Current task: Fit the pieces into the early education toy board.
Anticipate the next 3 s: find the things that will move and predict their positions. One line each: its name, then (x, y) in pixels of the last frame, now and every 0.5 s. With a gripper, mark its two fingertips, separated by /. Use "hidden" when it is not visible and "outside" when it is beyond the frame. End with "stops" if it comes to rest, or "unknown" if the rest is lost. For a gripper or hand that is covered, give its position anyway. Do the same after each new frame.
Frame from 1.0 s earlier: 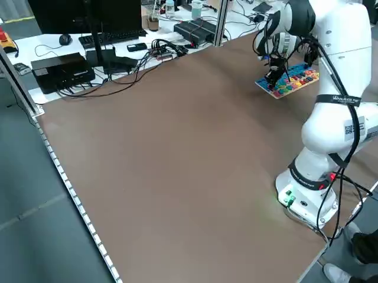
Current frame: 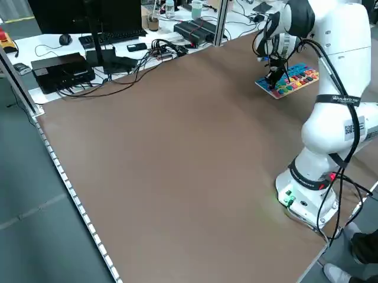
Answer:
black robot gripper: (270, 87)/(273, 88) (270, 87)/(273, 89) (269, 87)/(273, 89) (264, 82)/(268, 84) (241, 58)/(245, 60) (218, 34)/(222, 36) (204, 20)/(208, 22)

